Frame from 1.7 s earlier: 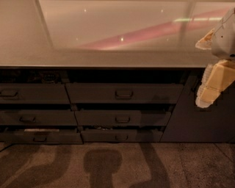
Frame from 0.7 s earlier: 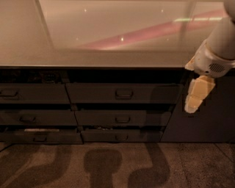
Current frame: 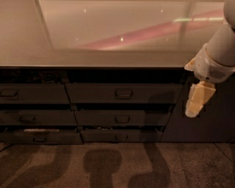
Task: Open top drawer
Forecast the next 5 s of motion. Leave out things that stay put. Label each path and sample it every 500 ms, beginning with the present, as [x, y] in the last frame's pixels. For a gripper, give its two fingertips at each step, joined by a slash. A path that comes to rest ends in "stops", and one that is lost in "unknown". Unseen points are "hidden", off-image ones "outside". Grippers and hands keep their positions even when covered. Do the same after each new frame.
white robot gripper with yellow fingers: [185, 68]/[190, 116] [193, 74]/[197, 130] [194, 75]/[198, 134] [193, 77]/[196, 133] [192, 84]/[194, 130] [192, 85]/[196, 131] [191, 86]/[201, 133] [191, 87]/[206, 135] [190, 87]/[206, 136] [195, 88]/[207, 142] [198, 84]/[207, 136]

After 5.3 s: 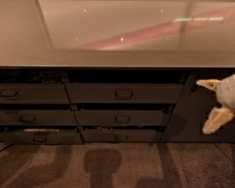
white robot gripper with yellow fingers: [197, 82]/[206, 132] [193, 81]/[202, 127] [188, 79]/[197, 121] [185, 78]/[194, 118] [185, 79]/[196, 118] [184, 77]/[198, 118] [182, 79]/[198, 119] [181, 79]/[197, 120] [181, 80]/[195, 116] [180, 81]/[193, 114] [178, 81]/[190, 115]

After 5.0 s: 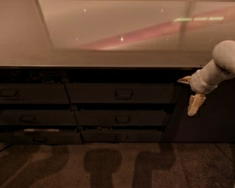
white robot gripper with yellow fingers: [178, 81]/[190, 115] [172, 77]/[184, 112] [173, 80]/[186, 115] [177, 81]/[188, 114] [171, 82]/[184, 114] [166, 82]/[179, 113] [166, 82]/[177, 111] [166, 82]/[172, 103] [166, 82]/[171, 99] [166, 82]/[170, 98] [166, 84]/[170, 98]

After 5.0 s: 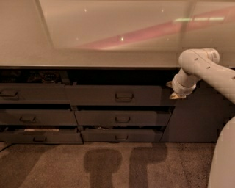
gray drawer with metal handle: [124, 92] [124, 94] [124, 95] [125, 95] [125, 96] [125, 96] [125, 97] stops
white robot gripper with yellow fingers: [166, 84]/[170, 98] [168, 87]/[171, 96] [169, 89]/[171, 96] [169, 90]/[172, 97] [170, 91]/[173, 98] [170, 92]/[173, 99] [170, 93]/[173, 100] [170, 93]/[173, 100] [170, 94]/[174, 101] [171, 95]/[174, 102] [171, 95]/[174, 103]

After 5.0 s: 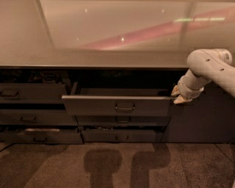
white robot gripper with yellow fingers: [171, 95]/[174, 103] [171, 95]/[174, 103] [171, 96]/[175, 104] [171, 96]/[175, 104] [172, 97]/[175, 105] [172, 98]/[176, 106] [173, 99]/[176, 107] [173, 100]/[177, 108] [175, 101]/[178, 106] [178, 99]/[180, 103] [180, 93]/[182, 96]

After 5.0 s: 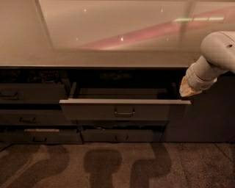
white robot gripper with yellow fingers: [180, 93]/[182, 96] [179, 92]/[180, 95] [176, 92]/[178, 95] [177, 93]/[179, 97] [181, 97]/[183, 100] [174, 97]/[176, 100] [167, 96]/[169, 99] [168, 96]/[170, 99] [169, 98]/[171, 101] [171, 100]/[172, 103] [174, 103]/[176, 106]

